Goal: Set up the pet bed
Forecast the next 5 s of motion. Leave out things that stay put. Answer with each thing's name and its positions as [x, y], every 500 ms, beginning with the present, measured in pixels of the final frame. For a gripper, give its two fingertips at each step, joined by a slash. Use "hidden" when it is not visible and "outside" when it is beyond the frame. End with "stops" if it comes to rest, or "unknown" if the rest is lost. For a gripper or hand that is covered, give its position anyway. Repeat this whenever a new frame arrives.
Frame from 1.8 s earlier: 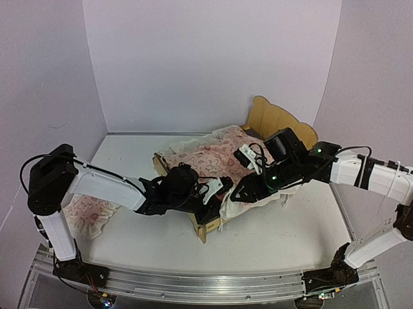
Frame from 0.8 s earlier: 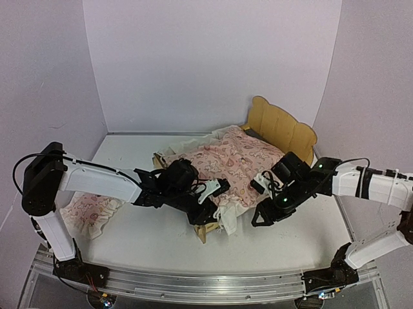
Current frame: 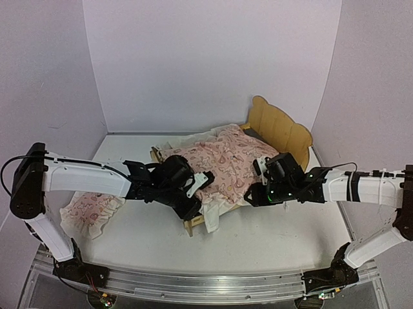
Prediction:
robot's left gripper: [193, 202]/[203, 213] [168, 196]/[180, 205] [169, 183]/[184, 193] [194, 213]/[207, 222] [202, 199]/[202, 199] [203, 192]/[203, 193] [184, 196]/[197, 206] [165, 198]/[177, 194] [178, 208]/[188, 202] [183, 203]/[189, 200] [180, 198]/[185, 195]
robot's right gripper: [245, 198]/[253, 197] [243, 191]/[251, 190] [243, 189]/[251, 188] [242, 191]/[249, 189] [240, 192]/[246, 191] [238, 193]/[245, 191] [243, 195]/[253, 190] [240, 198]/[250, 192] [227, 231]/[234, 223] [224, 232]/[231, 224] [221, 221]/[230, 213]

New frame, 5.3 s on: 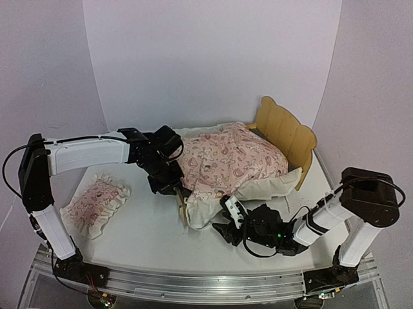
robot's left gripper: [177, 193]/[183, 189] [176, 191]/[182, 188] [176, 191]/[181, 187] [174, 193]/[180, 190] [169, 194]/[174, 192] [158, 182]/[174, 181] [181, 215]/[195, 218] [184, 214]/[190, 215] [182, 189]/[183, 189] [162, 189]/[177, 188] [174, 230]/[184, 239]
robot's right gripper: [213, 224]/[224, 214] [202, 219]/[210, 213] [193, 211]/[198, 207] [202, 224]/[203, 224] [205, 241]/[206, 240] [201, 234]/[201, 234] [200, 235]/[201, 235] [203, 235]/[203, 235] [204, 237]/[204, 237] [201, 236]/[201, 236] [197, 230]/[197, 230]

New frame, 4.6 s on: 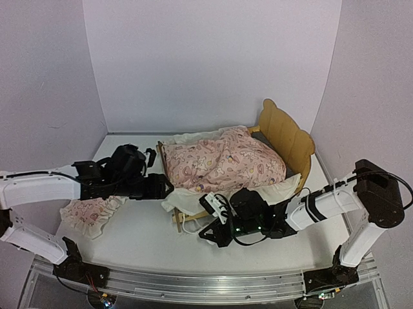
robot's left gripper: [157, 191]/[173, 189] [178, 231]/[189, 241] [195, 227]/[203, 235] [196, 227]/[197, 227] [182, 222]/[182, 223] [177, 222]/[178, 223] [176, 228]/[176, 228] [179, 248]/[179, 248] [179, 236]/[186, 241] [182, 222]/[189, 221] [185, 223]/[196, 221]
robot's right gripper: [200, 235]/[201, 235] [196, 227]/[196, 227] [191, 221]/[192, 221] [190, 221]/[195, 221] [198, 248]/[204, 233] [192, 244]/[194, 229] [196, 236]/[196, 233] [205, 236]/[205, 236] [204, 234]/[204, 234] [202, 232]/[202, 232] [205, 234]/[205, 233]

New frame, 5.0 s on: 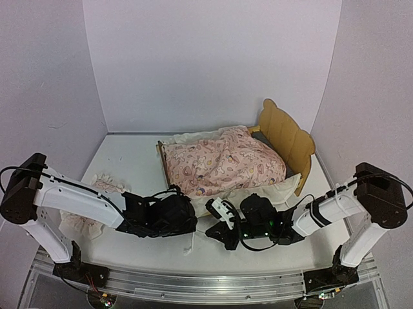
robot's left gripper: [185, 223]/[195, 221] [182, 223]/[190, 219] [184, 220]/[190, 217] [185, 212]/[189, 210] [184, 213]/[185, 213] [186, 212]/[187, 212] [185, 213]/[186, 213] [170, 217]/[180, 216] [156, 221]/[158, 219] [168, 213]/[169, 212] [170, 211]/[172, 207]
robot's right gripper: [207, 233]/[207, 233] [207, 232]/[207, 232] [205, 233]/[205, 233] [204, 233]/[204, 233] [199, 217]/[199, 217] [186, 216]/[186, 216] [181, 216]/[181, 216] [180, 208]/[180, 208] [179, 207]/[179, 207] stops

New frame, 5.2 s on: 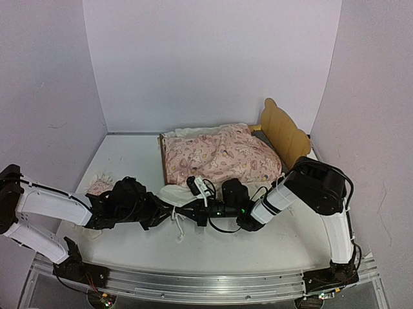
robot's left gripper: [170, 212]/[173, 207] [170, 213]/[172, 208] [173, 211]/[175, 204] [175, 211]/[175, 208] [174, 207]/[174, 207] [171, 206]/[171, 205] [168, 201]/[169, 200] [165, 189]/[165, 188] [171, 186]/[171, 186] [149, 211]/[149, 211] [154, 226]/[154, 226]
robot's right gripper: [177, 209]/[177, 209] [177, 209]/[177, 209] [177, 210]/[177, 210] [177, 210]/[177, 210] [180, 214]/[182, 210] [175, 228]/[184, 223] [183, 223]/[184, 223] [190, 217]/[191, 217] [193, 218]/[194, 218] [198, 206]/[199, 205] [199, 198]/[200, 198]

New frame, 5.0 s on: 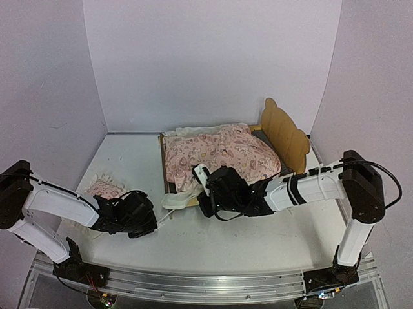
robot's left gripper: [154, 226]/[154, 225] [157, 226]/[161, 224] [148, 213]/[165, 208] [167, 196]/[184, 200] [170, 201]/[174, 202] [169, 202]/[173, 202] [162, 210]/[177, 211] [166, 211]/[178, 212] [170, 209]/[170, 209] [167, 203]/[167, 203] [168, 201]/[169, 201]
robot's right gripper: [200, 197]/[200, 197] [204, 196]/[208, 194] [245, 189]/[264, 182] [249, 192]/[268, 188] [241, 195]/[257, 191] [274, 189]/[278, 188] [283, 180]/[301, 180] [283, 184]/[293, 188] [288, 185]/[288, 185] [300, 179]/[300, 179] [289, 187]/[303, 185]

